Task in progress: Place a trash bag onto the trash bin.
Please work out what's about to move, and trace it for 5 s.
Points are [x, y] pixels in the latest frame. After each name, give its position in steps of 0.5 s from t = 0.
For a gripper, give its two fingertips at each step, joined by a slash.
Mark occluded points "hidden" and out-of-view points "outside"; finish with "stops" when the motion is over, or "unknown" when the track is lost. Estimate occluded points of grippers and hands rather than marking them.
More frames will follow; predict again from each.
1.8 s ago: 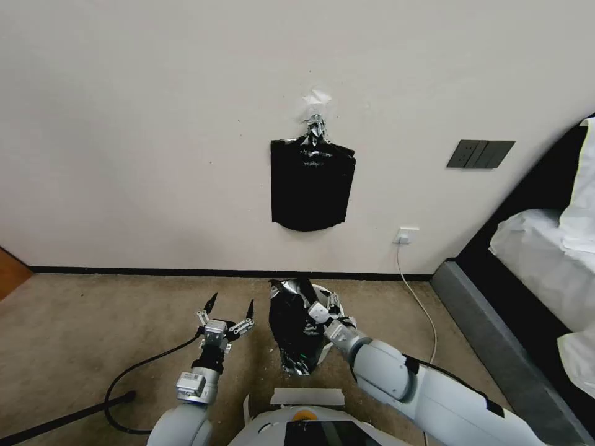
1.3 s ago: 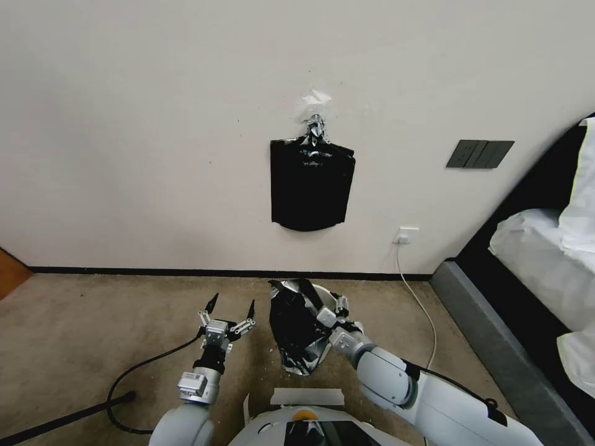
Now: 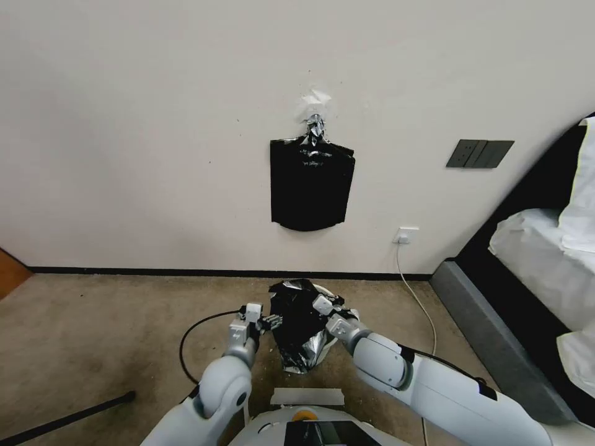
black trash bag: [298, 324] [300, 324] [301, 324] [302, 322] [302, 310] [305, 294] [311, 273] [307, 280] [301, 284] [292, 279] [297, 283]
white trash bin: [306, 324] [306, 324] [306, 324] [307, 324] [306, 316] [307, 305] [311, 290] [307, 288] [300, 290] [292, 285] [297, 289]
robot's left gripper: [251, 305]/[280, 308] [264, 310]/[291, 310] [271, 313]/[289, 312] [277, 312]/[280, 311] [277, 309]/[278, 308] [281, 287]/[282, 287] [278, 268]/[278, 268] [273, 266]/[273, 266] [266, 272]/[267, 272] [257, 275]/[258, 275] [266, 278]/[267, 278]
robot's right gripper: [316, 292]/[316, 292] [321, 295]/[321, 295] [322, 293]/[322, 294] [324, 294]/[324, 294] [326, 283]/[326, 283] [341, 260]/[340, 260] [357, 262]/[357, 262] [344, 286]/[344, 286] [347, 287]/[343, 289] [353, 288]/[334, 302] [335, 295]/[316, 320]

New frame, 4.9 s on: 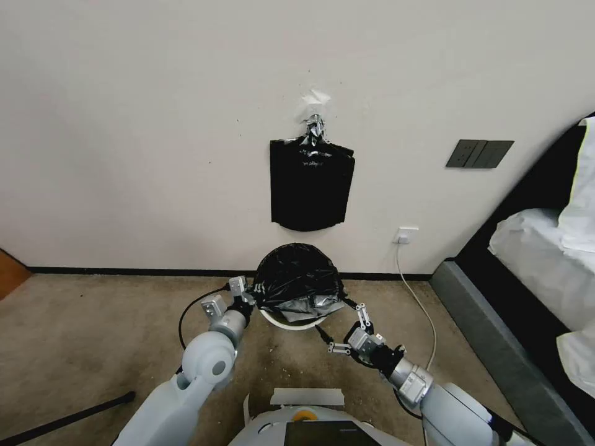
black trash bag: [297, 282] [300, 285] [302, 287] [303, 292] [305, 296] [302, 292] [296, 287] [300, 293] [306, 295] [311, 297] [315, 300]
white trash bin: [297, 289] [300, 291] [302, 292] [303, 292] [304, 294] [302, 291] [296, 288] [300, 294] [306, 295] [311, 298] [315, 301]
robot's left gripper: [265, 278]/[266, 278] [267, 279]/[268, 279] [269, 280]/[270, 280] [269, 283]/[270, 282] [270, 288]/[271, 287] [268, 286]/[268, 286] [263, 280]/[263, 280] [266, 283]/[267, 282] [272, 281]/[273, 281] [283, 285]/[283, 285] [284, 286]/[285, 286]
robot's right gripper: [336, 296]/[315, 324] [326, 300]/[318, 312] [315, 314]/[315, 314] [310, 344]/[309, 344] [320, 338]/[320, 339] [331, 329]/[325, 338] [357, 323]/[335, 341] [360, 315]/[349, 321] [326, 293]/[326, 293] [307, 297]/[307, 297] [306, 303]/[306, 303]

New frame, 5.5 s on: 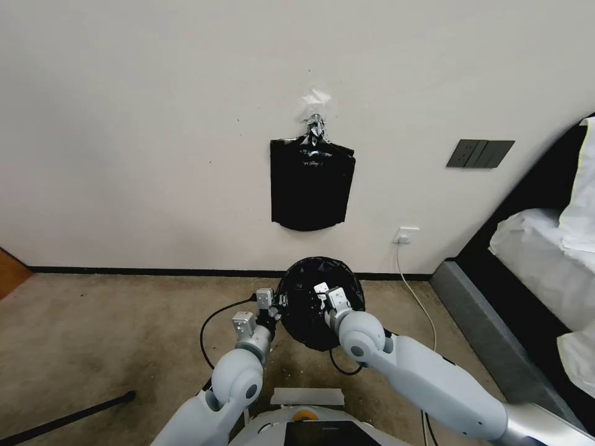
black trash bag: [320, 303] [322, 304] [324, 306] [326, 308] [330, 310] [331, 311] [332, 313] [332, 314] [333, 314] [334, 315] [328, 314]
white trash bin: [320, 304] [322, 305] [324, 307] [326, 308] [329, 311] [330, 312] [331, 314] [331, 315] [332, 315] [333, 316] [327, 314]
robot's left gripper: [286, 286]/[287, 286] [287, 286]/[288, 286] [291, 289]/[292, 289] [291, 288]/[292, 288] [294, 289]/[295, 289] [295, 289]/[296, 289] [296, 290]/[297, 290] [298, 291]/[299, 291] [298, 291]/[299, 291] [297, 291]/[298, 291] [294, 295]/[295, 295]
robot's right gripper: [312, 296]/[312, 296] [315, 297]/[314, 297] [314, 297]/[314, 297] [316, 299]/[315, 299] [317, 300]/[316, 300] [319, 301]/[319, 301] [320, 302]/[320, 303] [321, 305]/[321, 305] [322, 304]/[322, 304] [324, 304]/[324, 304] [326, 303]/[315, 307]

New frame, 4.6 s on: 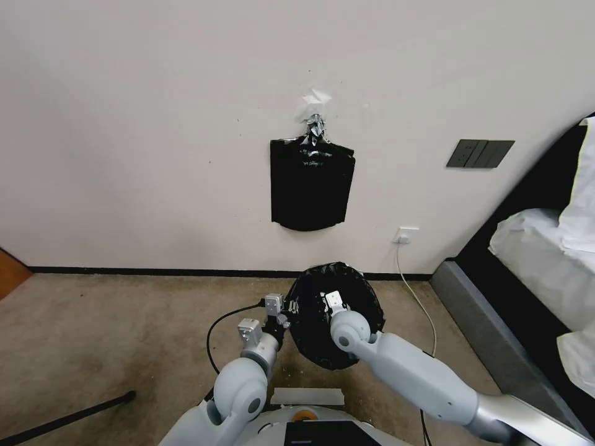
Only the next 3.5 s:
black trash bag: [334, 315] [326, 313] [313, 319] [306, 323] [302, 322] stops
white trash bin: [333, 316] [325, 314] [312, 320] [305, 325] [301, 325] stops
robot's left gripper: [297, 291]/[298, 291] [292, 297]/[293, 297] [282, 309]/[283, 308] [273, 315]/[274, 315] [265, 318]/[277, 314] [235, 297]/[262, 295] [201, 308]/[236, 307] [201, 313]/[236, 311]
robot's right gripper: [323, 303]/[322, 303] [329, 304]/[315, 309] [345, 311]/[317, 321] [347, 312]/[319, 321] [351, 314]/[322, 323] [363, 297]/[334, 300] [393, 301]/[360, 302] [393, 302]/[360, 302]

